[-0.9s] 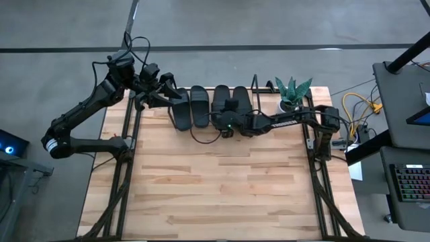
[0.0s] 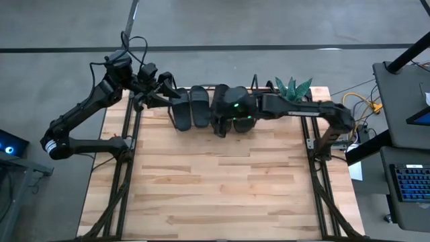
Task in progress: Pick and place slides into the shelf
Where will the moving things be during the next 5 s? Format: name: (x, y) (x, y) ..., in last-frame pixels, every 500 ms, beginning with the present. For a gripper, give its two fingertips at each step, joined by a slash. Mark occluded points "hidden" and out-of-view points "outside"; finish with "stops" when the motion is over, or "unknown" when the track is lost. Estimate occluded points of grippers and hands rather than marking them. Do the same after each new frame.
robot's left gripper: (180, 98)/(172, 105) (176, 93)/(170, 102) (178, 93)/(172, 101) (179, 93)/(173, 101) (182, 93)/(176, 101) (182, 93)/(177, 101) (185, 92)/(180, 100) (191, 87)/(191, 98) (174, 105)/(177, 114) (162, 118)/(165, 127) (167, 133)/(167, 138)
robot's right gripper: (205, 118)/(206, 112) (225, 125)/(225, 120) (258, 132)/(258, 130) (266, 128)/(266, 127) (277, 129)/(277, 129) (282, 130)/(282, 130) (273, 138)/(273, 138) stops

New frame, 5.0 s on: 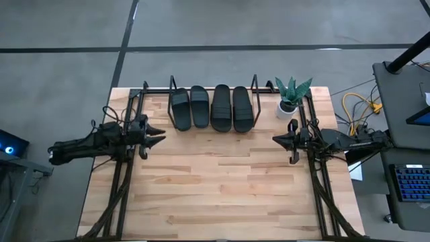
robot's left gripper: (167, 133)/(167, 138) (170, 141)/(170, 141) stops

